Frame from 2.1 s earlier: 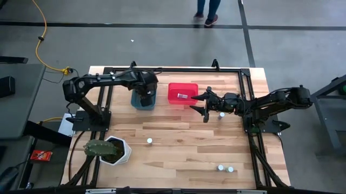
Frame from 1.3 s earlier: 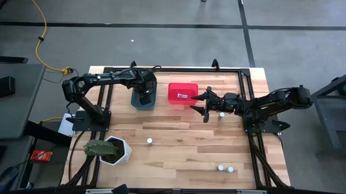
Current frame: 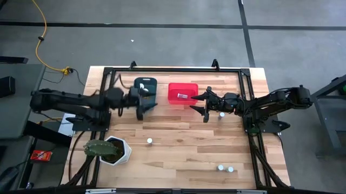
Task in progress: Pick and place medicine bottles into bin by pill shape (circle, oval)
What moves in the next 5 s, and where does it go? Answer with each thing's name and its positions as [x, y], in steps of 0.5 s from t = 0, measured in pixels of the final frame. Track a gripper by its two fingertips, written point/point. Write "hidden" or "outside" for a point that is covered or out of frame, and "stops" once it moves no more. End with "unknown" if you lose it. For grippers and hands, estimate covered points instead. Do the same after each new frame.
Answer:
small white-capped medicine bottle: [221, 115] [221, 115] [221, 115] hidden hidden hidden hidden hidden hidden hidden [184, 107]
robot's right gripper: [189, 106]/[191, 98] [189, 106]/[191, 98] [186, 100]/[189, 94] [205, 108]/[212, 103] [219, 112]/[226, 111] [218, 115]/[225, 114] [218, 114]/[225, 113] [219, 114]/[225, 113] [220, 114]/[224, 113] [209, 110]/[212, 109] [182, 108]/[184, 105]

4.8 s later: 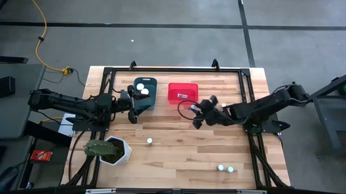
small white-capped medicine bottle: [192, 108] [168, 104] [148, 102] [149, 100] hidden hidden hidden hidden hidden hidden hidden
robot's right gripper: [191, 108]/[193, 105] [164, 107]/[165, 104] [150, 104]/[151, 101] [152, 103]/[153, 100] [152, 105]/[154, 100] [170, 106]/[172, 101] [191, 102]/[193, 97] [192, 102]/[194, 96] [192, 102]/[194, 97] [204, 93]/[209, 90] [221, 103]/[226, 102]

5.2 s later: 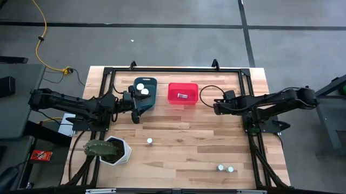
small white-capped medicine bottle: hidden hidden hidden hidden hidden hidden [193, 104] [189, 105] [185, 105] [167, 102] [151, 101]
robot's right gripper: [222, 103]/[228, 101] [221, 104]/[227, 103] [221, 106]/[226, 105] [221, 106]/[226, 105] [222, 106]/[226, 105] [212, 101]/[215, 99] [192, 106]/[194, 103] [192, 106]/[194, 103] [189, 106]/[191, 103] [168, 104]/[169, 100] [154, 103]/[156, 100]

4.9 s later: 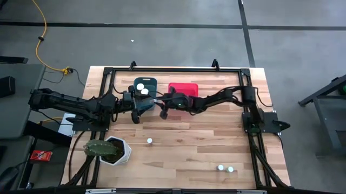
small white-capped medicine bottle: [151, 101] [152, 101] [151, 101] [142, 100] stops
robot's right gripper: [155, 103]/[156, 99] [155, 103]/[156, 100] [155, 103]/[156, 100] [154, 105]/[156, 99] [167, 104]/[169, 98] [182, 106]/[184, 99] [183, 106]/[184, 99] [184, 110]/[185, 103] [187, 113]/[188, 106] stops

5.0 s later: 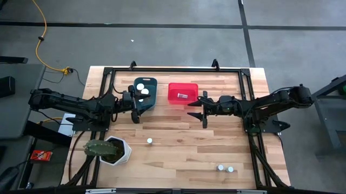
robot's right gripper: [187, 113]/[188, 105] [192, 134]/[192, 127] [213, 161]/[215, 154] [219, 169]/[222, 162] [218, 170]/[222, 163] stops

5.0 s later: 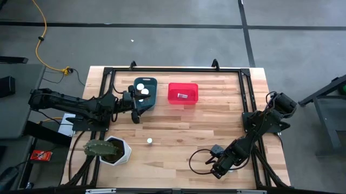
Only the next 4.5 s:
small white-capped medicine bottle: hidden hidden hidden hidden hidden [179, 109] [179, 110] [176, 109] [169, 106] [155, 101]
robot's right gripper: [219, 168]/[222, 165] [219, 168]/[222, 165] [209, 160]/[210, 156] [197, 137]/[197, 133] [191, 127]/[191, 123] [183, 113]/[183, 109] [183, 113]/[184, 109] [183, 113]/[184, 109] [175, 107]/[175, 103] [156, 105]/[158, 101]

